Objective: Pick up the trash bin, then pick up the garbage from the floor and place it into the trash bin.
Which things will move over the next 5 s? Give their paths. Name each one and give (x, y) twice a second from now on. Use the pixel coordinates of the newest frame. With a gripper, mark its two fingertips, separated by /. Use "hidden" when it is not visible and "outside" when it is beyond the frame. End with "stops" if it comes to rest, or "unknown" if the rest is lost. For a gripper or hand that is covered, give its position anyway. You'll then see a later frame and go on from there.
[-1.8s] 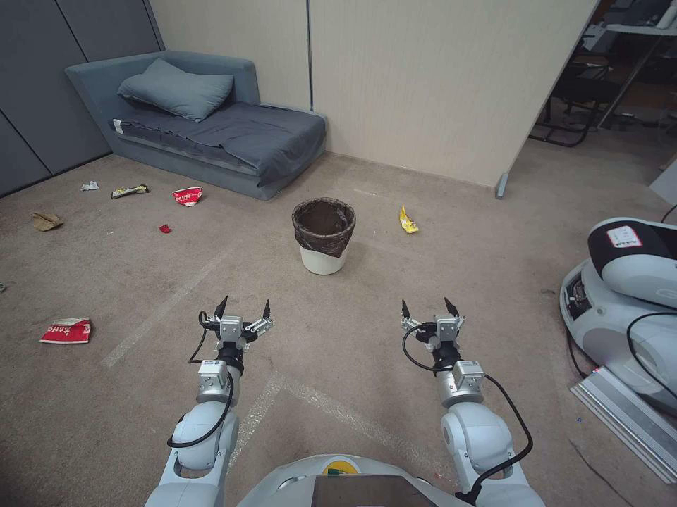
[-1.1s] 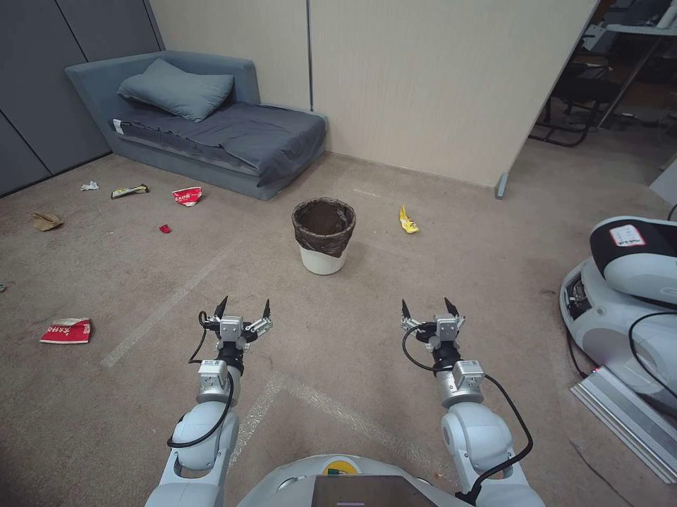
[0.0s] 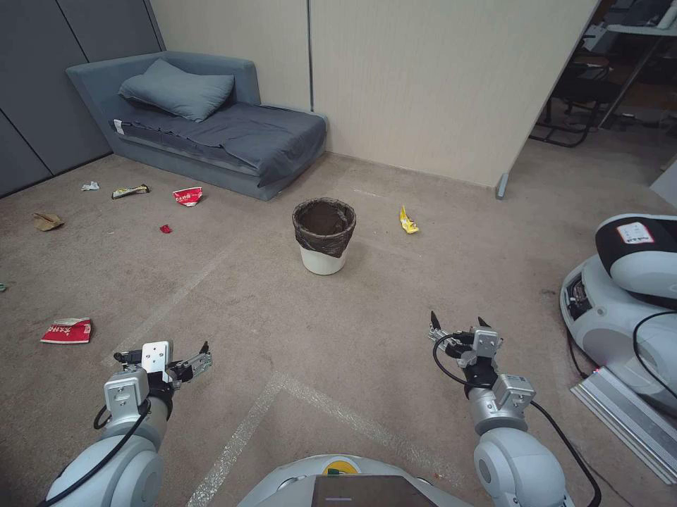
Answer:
white trash bin with dark liner: (324, 236) (323, 250) (322, 264) (321, 291) (322, 320) stops
yellow snack wrapper: (407, 221) (410, 232) (414, 244) (421, 264) (429, 285) stops
robot's left gripper: (155, 350)/(208, 341) (154, 351)/(208, 342) (154, 351)/(207, 342) (153, 352)/(206, 343) (152, 352)/(206, 343) (176, 307)/(226, 304) (251, 295)/(289, 300) (267, 306)/(301, 310) (273, 304)/(306, 308) (272, 305)/(304, 306) (264, 309)/(296, 309)

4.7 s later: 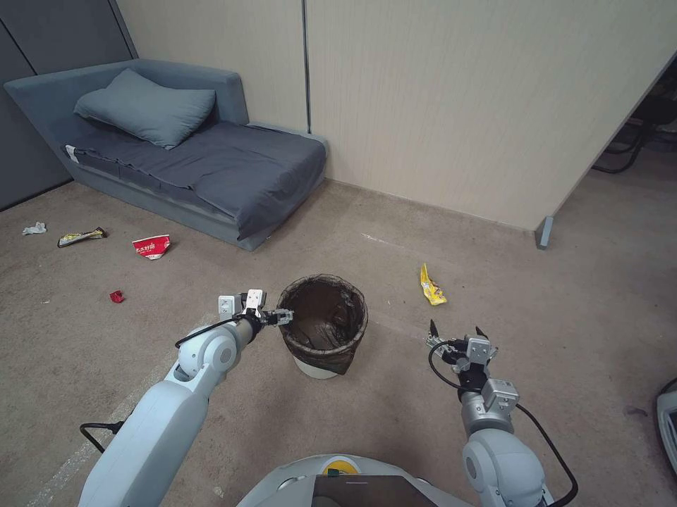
white trash bin with dark liner: (322, 324) (319, 325) (312, 326) (312, 327) (309, 333) (294, 300) (284, 302) stops
robot's left gripper: (266, 305)/(298, 305) (265, 312)/(295, 312) (271, 318)/(285, 317) (281, 321)/(282, 320) (276, 308)/(276, 308) (256, 266)/(256, 266) (239, 267)/(239, 267) stops

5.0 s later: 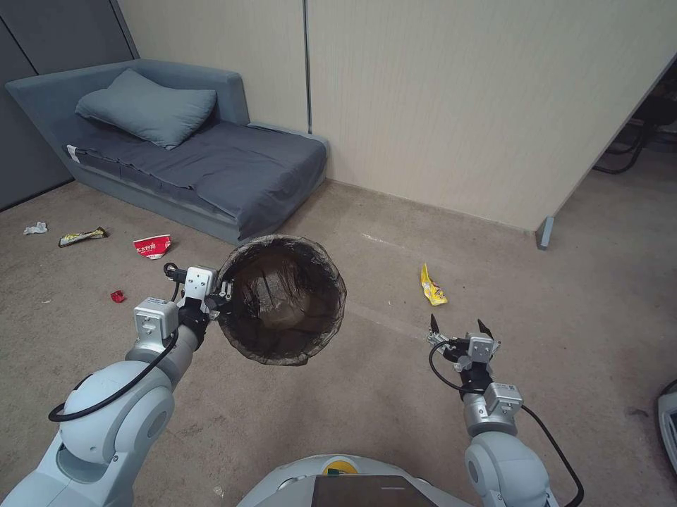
yellow snack wrapper: (431, 288) (427, 287) (405, 280) (369, 273) (360, 273) (357, 273) (356, 275) (356, 284) (359, 297) (362, 312) (364, 331)

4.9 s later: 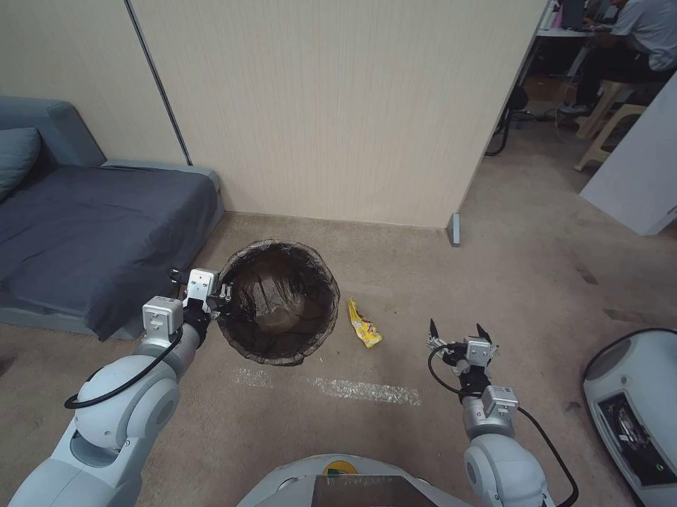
yellow snack wrapper: (364, 326) (366, 351) (367, 365) (367, 365) (367, 365) (367, 365) (367, 365) (366, 365) (365, 364) (368, 358) (389, 333)
robot's right gripper: (476, 326)/(432, 321) (476, 326)/(431, 321) (481, 323)/(435, 319) (449, 319)/(411, 317) (402, 333)/(370, 338) (380, 350)/(349, 356) (384, 356)/(355, 362) (382, 357)/(354, 363) (375, 365)/(361, 368) (372, 363)/(372, 363) (392, 338)/(392, 338)

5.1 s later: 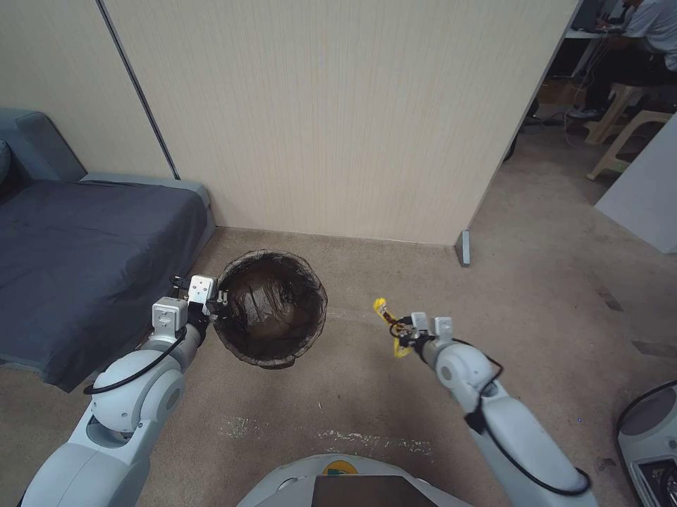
yellow snack wrapper: (395, 327) (392, 274) (349, 247) (289, 257) (273, 279) (258, 301) (257, 297) (261, 299) (270, 323) stops
robot's right gripper: (398, 331)/(398, 331) (401, 273)/(401, 273) (357, 245)/(357, 245) (296, 260)/(296, 260) (281, 288)/(281, 288) (262, 302)/(262, 302) (269, 292)/(252, 300) (287, 275)/(252, 289) (322, 252)/(286, 264) (375, 245)/(339, 252) (473, 230)/(429, 231)

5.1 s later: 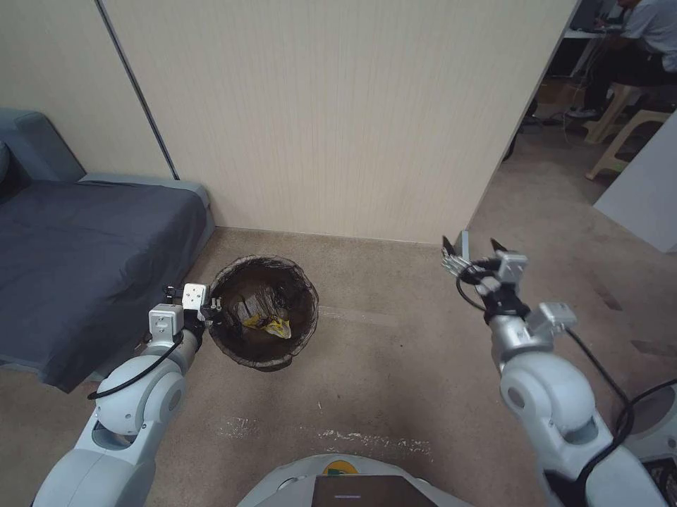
robot's right gripper: (490, 239)/(444, 237) (528, 251)/(472, 245) (518, 249)/(463, 244) (523, 252)/(469, 245) (521, 251)/(467, 245) (521, 252)/(467, 245) (520, 251)/(467, 245) (517, 252)/(465, 247) (518, 253)/(466, 247) (517, 254)/(464, 248) (514, 256)/(462, 251)

